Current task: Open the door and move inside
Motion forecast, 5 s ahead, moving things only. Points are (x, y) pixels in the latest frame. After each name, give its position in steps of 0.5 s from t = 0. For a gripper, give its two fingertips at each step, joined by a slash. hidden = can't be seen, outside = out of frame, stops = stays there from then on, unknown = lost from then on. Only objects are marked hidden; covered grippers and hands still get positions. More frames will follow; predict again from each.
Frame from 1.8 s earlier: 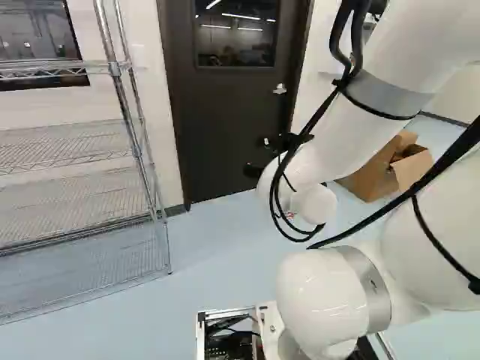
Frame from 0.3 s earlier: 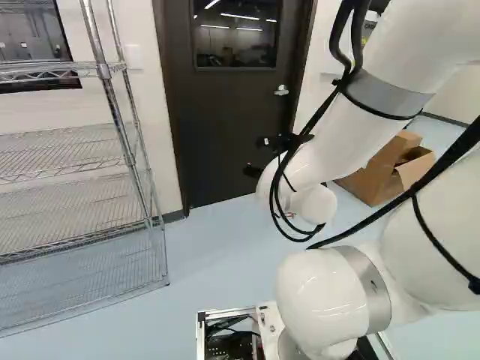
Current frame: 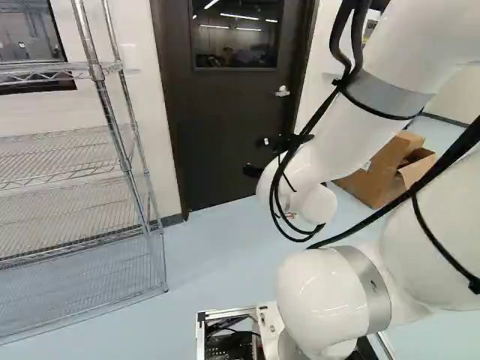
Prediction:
dark door with window: (232, 101) (226, 102) (212, 106) (210, 109) (208, 112) (205, 115) (200, 120) (195, 125) (188, 129) (186, 130) (185, 131)

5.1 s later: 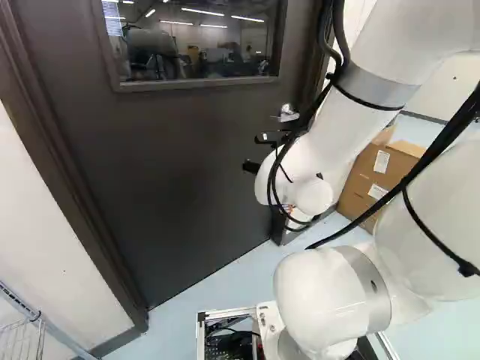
robot's right gripper: (248, 159)/(280, 158) (252, 148)/(284, 148) (259, 138)/(291, 137) (263, 130)/(296, 127) (265, 123)/(297, 116) (260, 118)/(289, 106) (257, 115)/(284, 101) (255, 114)/(282, 100) (255, 118)/(281, 105) (254, 126)/(280, 114) (252, 135)/(277, 123)

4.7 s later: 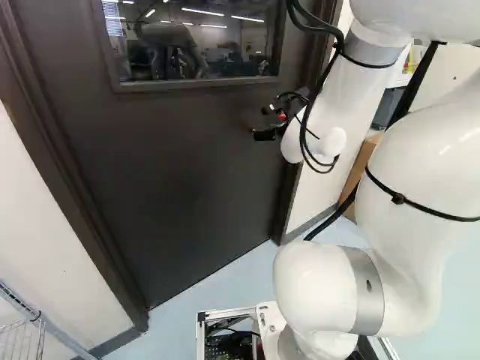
robot's right gripper: (253, 129)/(279, 117) (251, 138)/(277, 127) (251, 146)/(275, 135) (250, 151)/(275, 141) (251, 152)/(276, 141) (255, 153)/(280, 143) (258, 149)/(284, 138) (259, 143)/(286, 131) (260, 135)/(288, 122) (260, 126)/(289, 113) (258, 119)/(286, 105)

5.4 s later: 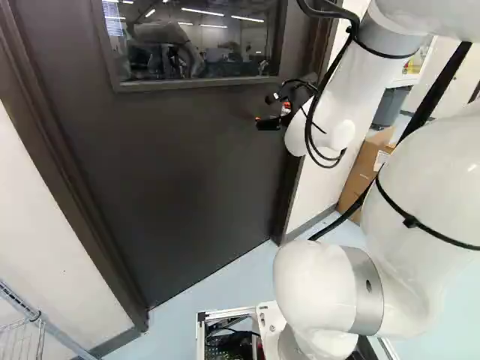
dark door with window: (185, 131) (185, 131) (185, 131) (185, 131) (184, 131) (181, 130) (180, 129) (178, 128) (174, 127) (170, 125) (164, 123)
robot's right gripper: (257, 117)/(284, 104) (256, 116)/(283, 103) (256, 122)/(282, 110) (255, 130)/(281, 118) (254, 136)/(278, 125) (252, 143)/(276, 132) (247, 149)/(269, 139) (241, 151)/(263, 141) (235, 149)/(256, 138) (226, 147)/(246, 135) (218, 145)/(237, 133)

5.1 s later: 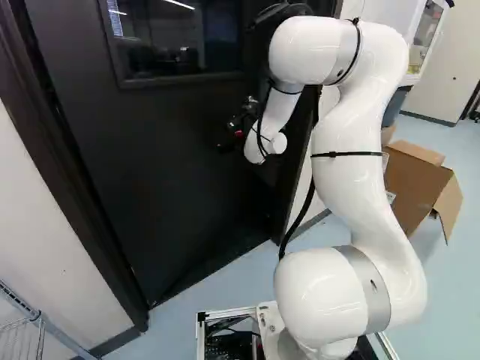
dark door with window: (163, 122) (159, 120) (156, 119) stops
robot's right gripper: (217, 145)/(236, 132) (210, 142)/(228, 130) (204, 140)/(221, 128) (204, 140)/(221, 127) (205, 141)/(223, 128) (208, 143)/(226, 131) (212, 146)/(231, 134) (216, 150)/(235, 137) (220, 154)/(241, 141) (227, 155)/(251, 145) (240, 156)/(266, 149)

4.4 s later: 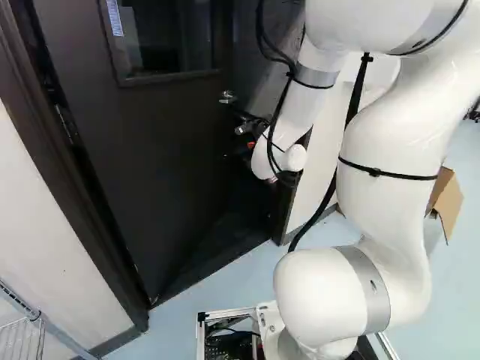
dark door with window: (154, 118) (154, 118) (154, 118) (154, 118) (154, 118) (155, 119) (161, 122) (176, 124) (193, 126) (200, 128) (205, 131)
robot's right gripper: (225, 155)/(248, 144) (237, 156)/(263, 148) (253, 156)/(281, 151) stops

